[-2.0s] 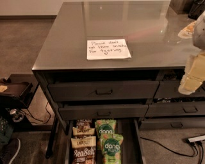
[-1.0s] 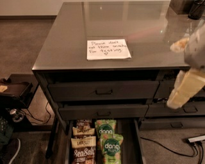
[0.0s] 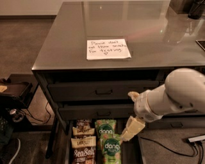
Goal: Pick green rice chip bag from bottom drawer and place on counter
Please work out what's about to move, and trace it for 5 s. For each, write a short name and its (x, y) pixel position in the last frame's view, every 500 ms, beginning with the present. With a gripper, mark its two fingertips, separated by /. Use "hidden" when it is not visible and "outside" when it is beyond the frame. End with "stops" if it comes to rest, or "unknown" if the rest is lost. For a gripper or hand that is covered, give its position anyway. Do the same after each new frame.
robot gripper: (128, 94)/(123, 139) (130, 95)/(124, 139) (127, 101)/(123, 143) (121, 110)/(122, 148) (118, 117)/(119, 152) (118, 120)/(121, 155) (119, 124)/(124, 158) (118, 129)/(123, 160) (118, 131)/(123, 160) (118, 130)/(122, 158) (117, 130)/(121, 155)

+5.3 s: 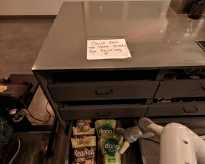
green rice chip bag: (111, 151) (111, 151) (111, 151) (111, 151) (110, 154) (109, 156) (108, 157) (110, 154) (117, 147) (122, 140) (117, 134)
green rice chip bag: (105, 135) (105, 135) (105, 135) (105, 135) (105, 135) (105, 135) (105, 135) (105, 135) (106, 138) (107, 142) (107, 142)
robot gripper: (117, 129)/(120, 153) (118, 130)/(120, 153) (118, 131)/(120, 153) (120, 134)/(121, 153) (120, 139)/(120, 150) (119, 142)/(119, 148) (119, 144)/(119, 148) (121, 142)/(121, 146) (124, 136)/(125, 140) (127, 131)/(127, 134) (124, 127)/(124, 129)

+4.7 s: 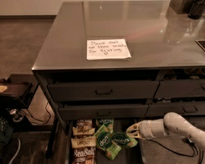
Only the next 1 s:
green rice chip bag: (122, 140) (115, 130) (108, 119)
robot gripper: (126, 131)/(127, 134) (122, 122)/(122, 125) (116, 109)/(116, 113)

